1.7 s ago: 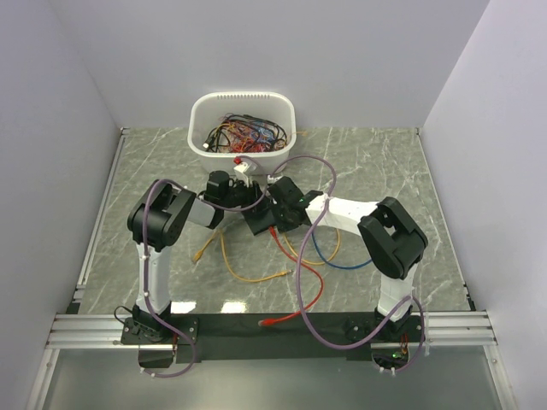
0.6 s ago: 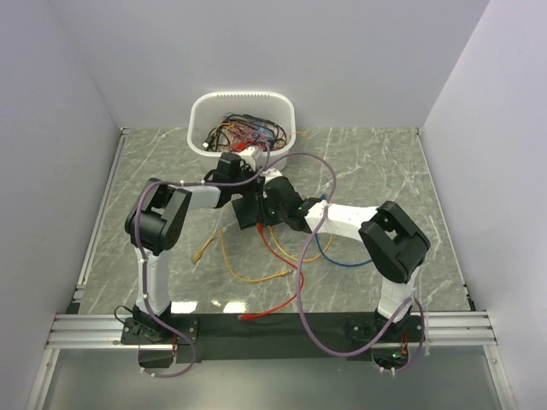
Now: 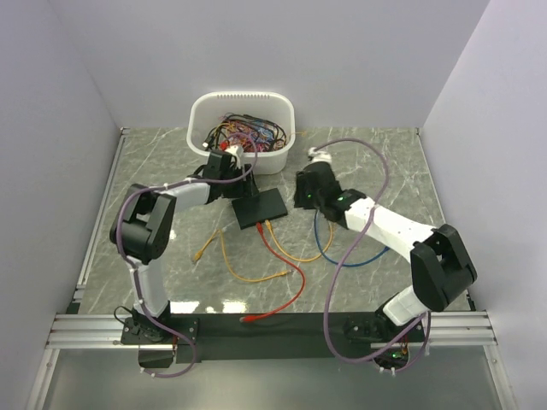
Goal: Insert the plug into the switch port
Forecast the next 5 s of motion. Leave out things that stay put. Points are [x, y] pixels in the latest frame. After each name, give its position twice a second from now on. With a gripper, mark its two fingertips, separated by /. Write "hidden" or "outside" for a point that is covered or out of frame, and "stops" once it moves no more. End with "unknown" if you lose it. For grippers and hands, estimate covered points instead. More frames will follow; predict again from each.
blue ethernet cable: [341, 243] [341, 243] [341, 243] [335, 244] [322, 251] [311, 259] [311, 258] stops
robot's left gripper: [241, 193]/[258, 192] [226, 181]/[245, 179] [216, 201]/[235, 198] [217, 201]/[235, 199] [233, 217]/[245, 214] [242, 219]/[251, 218] [252, 227]/[260, 227] [262, 233]/[268, 232] [268, 233]/[270, 233] stops
robot's right gripper: [295, 197]/[306, 197] [319, 203]/[327, 205] [316, 199]/[323, 201] [317, 199]/[318, 199] [272, 231]/[273, 230] [269, 246]/[270, 245] [270, 244]/[271, 243] [269, 245]/[270, 244] [270, 244]/[271, 243] [272, 240]/[280, 233] [271, 244]/[276, 239]

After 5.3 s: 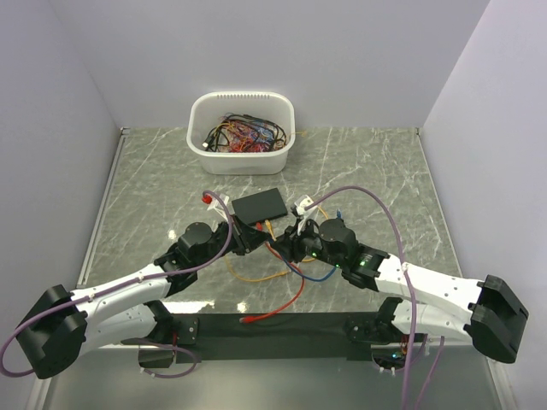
blue ethernet cable: [314, 255] [315, 254] [318, 253] [325, 252] [328, 253] [328, 252] [326, 250] stops
robot's left gripper: [269, 234]/[270, 234] [269, 234]/[270, 233] [262, 228]/[271, 227] [224, 201]/[247, 196] [223, 181]/[243, 177] [245, 190]/[260, 189] [249, 192]/[263, 192] [252, 190]/[264, 191] [253, 189]/[265, 191] stops
robot's right gripper: [271, 244]/[275, 239] [271, 244]/[273, 242] [274, 239]/[275, 238] [283, 230]/[284, 230] [286, 229]/[288, 229] [280, 228]/[281, 228] [278, 228]/[280, 228] [279, 227]/[281, 227] [277, 225]/[279, 224] stops

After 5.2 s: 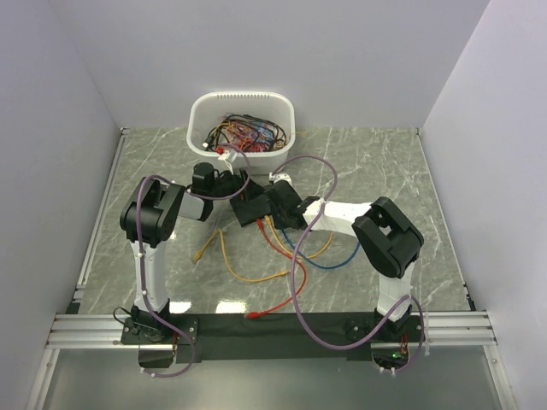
black network switch: [258, 205] [258, 204] [258, 203] [258, 202] [258, 201] [258, 203] [257, 207] [257, 209] [258, 209] [259, 210] [264, 216]
red ethernet cable: [281, 273] [283, 272] [285, 271] [287, 269] [281, 269] [283, 270] [291, 274] [299, 275] [309, 272] [315, 268] [321, 273]
yellow ethernet cable: [306, 231] [306, 231] [307, 230] [308, 228] [306, 227] [307, 228] [309, 229] [311, 229] [314, 225] [316, 223] [319, 224]
blue ethernet cable: [325, 247] [325, 246] [324, 244] [324, 243] [323, 238] [324, 238] [327, 238] [330, 236] [331, 229] [333, 225] [338, 226]
robot's left gripper: [257, 188]/[268, 191] [257, 188]/[268, 192] [257, 188]/[268, 192] [258, 187]/[269, 193] [262, 186]/[272, 193] [260, 190]/[270, 196] [259, 195]/[263, 196] [259, 196]/[263, 197] [259, 196]/[263, 197] [259, 196]/[263, 197] [260, 201]/[274, 202]
robot's right gripper: [279, 222]/[280, 221] [277, 220]/[278, 219] [277, 218]/[279, 217] [278, 216]/[279, 216] [275, 217]/[276, 216] [275, 217]/[276, 217] [279, 221]/[280, 220] [279, 220]/[280, 220] [280, 216]/[281, 215] [282, 216]/[283, 215] [279, 212]/[285, 209]

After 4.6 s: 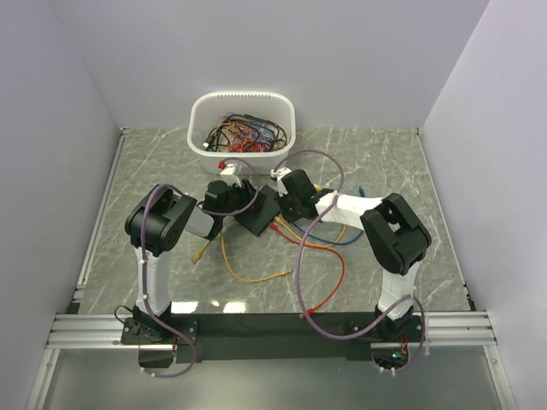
kinked yellow ethernet cable: [236, 261] [236, 261] [236, 261] [236, 260] [236, 259] [239, 252] [252, 230] [266, 219] [267, 221] stops
robot's left gripper: [258, 198]/[266, 198] [260, 202]/[275, 202] [243, 206]/[263, 204] [202, 195]/[226, 189] [186, 209]/[210, 200] [186, 213]/[210, 204] [193, 220]/[212, 213] [213, 223]/[226, 222] [221, 222]/[231, 223] [230, 225]/[237, 225] [231, 222]/[238, 222]
robot's right gripper: [283, 216]/[284, 215] [280, 201]/[287, 199] [266, 231]/[273, 227] [217, 247]/[225, 241] [212, 246]/[221, 241] [219, 246]/[219, 246] [239, 231]/[239, 231] [252, 212]/[252, 212] [253, 215]/[253, 215] [253, 216]/[253, 216] [254, 220]/[254, 220]

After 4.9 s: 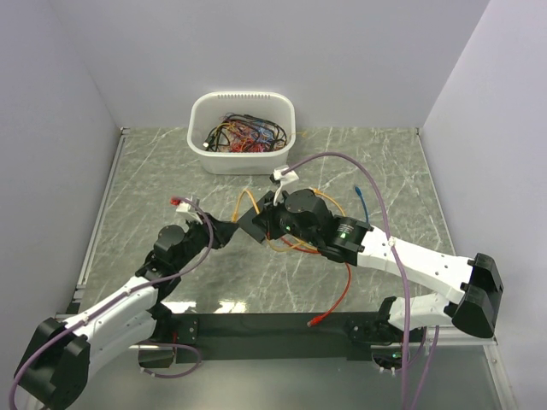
kinked yellow ethernet cable: [268, 225] [268, 225] [270, 222] [295, 239] [306, 252] [308, 256] [308, 255] [306, 257] [303, 264] [305, 267] [312, 266]
robot's left gripper: [231, 223]/[237, 223] [236, 221]/[236, 221] [245, 219]/[245, 220] [274, 215]/[274, 216] [285, 234]/[285, 234] [285, 233]/[285, 233] [285, 232]/[285, 232] [270, 213]/[283, 231] [269, 214]/[281, 229] [248, 196]/[265, 209] [225, 188]/[248, 195]
robot's right gripper: [254, 219]/[254, 219] [256, 220]/[256, 220] [269, 198]/[283, 192] [275, 208]/[285, 201] [277, 226]/[283, 223] [282, 229]/[286, 227] [284, 229]/[285, 229] [282, 230]/[283, 230] [282, 231]/[283, 231] [286, 248]/[287, 248] [290, 247]/[291, 246]

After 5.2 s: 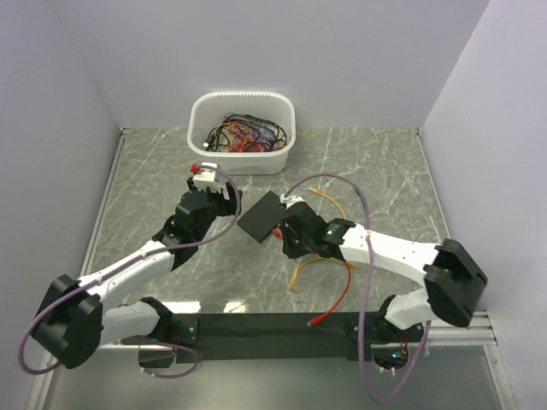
kinked yellow ethernet cable: [313, 266] [307, 270] [303, 276] stops
robot's left gripper: [217, 188]/[241, 191] [216, 191]/[236, 189] [225, 196]/[241, 195] [231, 202]/[246, 203] [238, 206]/[251, 206] [243, 209]/[254, 211] stops
robot's right gripper: [285, 251]/[287, 250] [268, 247]/[269, 247] [260, 252]/[261, 252] [265, 255]/[266, 255] [267, 253]/[268, 253] [269, 249]/[271, 249] [268, 247]/[269, 247] [267, 248]/[269, 247] [265, 246]/[266, 246] [261, 243]/[262, 242] [259, 245]/[260, 244]

